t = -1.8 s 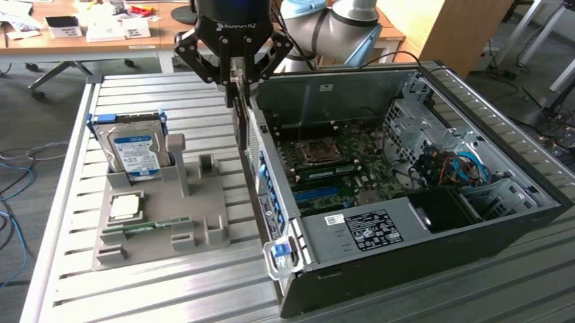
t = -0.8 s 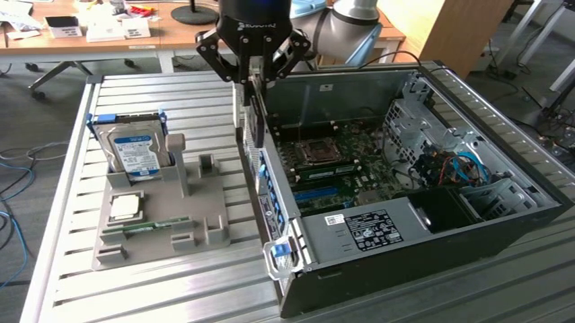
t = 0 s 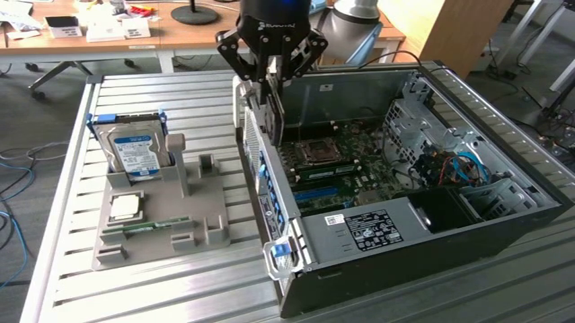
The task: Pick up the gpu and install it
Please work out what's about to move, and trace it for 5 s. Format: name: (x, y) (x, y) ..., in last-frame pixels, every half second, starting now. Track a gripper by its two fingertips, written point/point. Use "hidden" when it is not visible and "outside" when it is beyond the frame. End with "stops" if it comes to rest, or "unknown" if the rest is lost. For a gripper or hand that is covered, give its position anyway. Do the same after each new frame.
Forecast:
graphics card: (273, 106) (284, 105) (294, 103) (303, 102) (311, 102) (318, 101) (323, 100) (327, 99) (331, 99) (334, 99) (337, 98)
gripper: (274, 100)/(263, 101) (285, 99)/(273, 100) (295, 98)/(283, 99) (303, 97)/(292, 98) (310, 96)/(299, 97) (317, 96)/(306, 97) (322, 95)/(311, 96) (327, 95)/(316, 96) (332, 94)/(322, 95) stops

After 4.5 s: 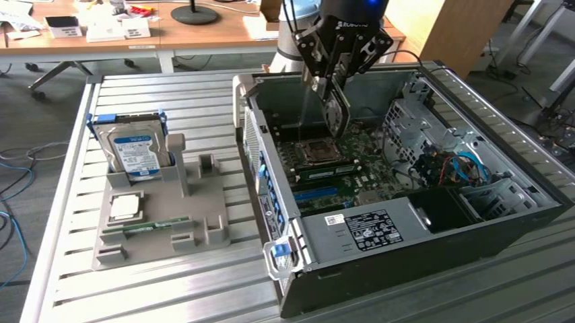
graphics card: (334, 99) (337, 98) (339, 98) (341, 97) (344, 97) (347, 97) (350, 96) (353, 96) (356, 95) (359, 95) (363, 94)
gripper: (334, 94)/(323, 95) (334, 94)/(323, 95) (337, 94)/(326, 95) (341, 94)/(330, 94) (343, 93)/(332, 94) (345, 93)/(335, 94) (351, 92)/(341, 93) (355, 92)/(345, 93) (355, 92)/(345, 93) (359, 92)/(349, 92) (365, 91)/(355, 92)

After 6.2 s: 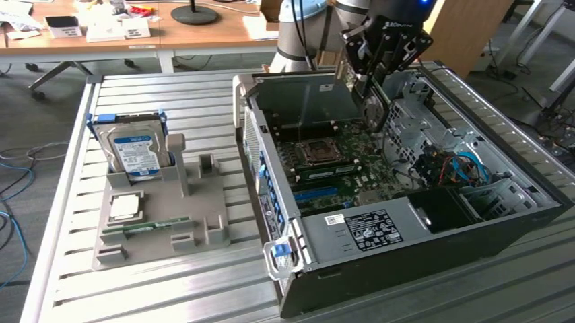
graphics card: (370, 93) (372, 93) (373, 93) (374, 93) (376, 92) (378, 92) (381, 92) (383, 92) (386, 92) (388, 91) (391, 91)
gripper: (371, 91)/(361, 91) (374, 90)/(364, 91) (375, 90)/(366, 91) (375, 90)/(366, 91) (376, 90)/(367, 91) (379, 90)/(369, 91) (383, 89)/(373, 90) (388, 89)/(378, 90) stops

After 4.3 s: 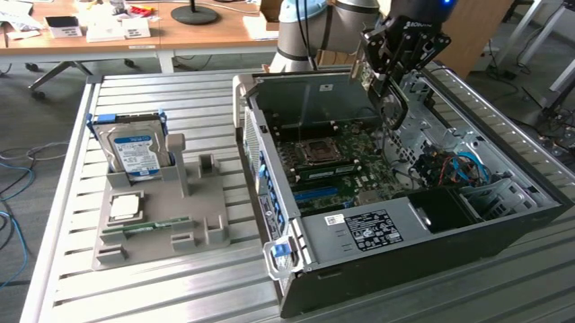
graphics card: (387, 92) (390, 91) (393, 91) (395, 91) (397, 90) (399, 90) (401, 90) (401, 90) (403, 89) (406, 89) (410, 89)
gripper: (389, 89)/(379, 90) (391, 89)/(382, 89) (393, 88)/(384, 89) (396, 88)/(387, 88) (399, 87)/(390, 88) (399, 87)/(390, 88) (403, 87)/(393, 88) (403, 87)/(393, 88) (404, 87)/(395, 88) (408, 86)/(399, 87) (412, 86)/(403, 87)

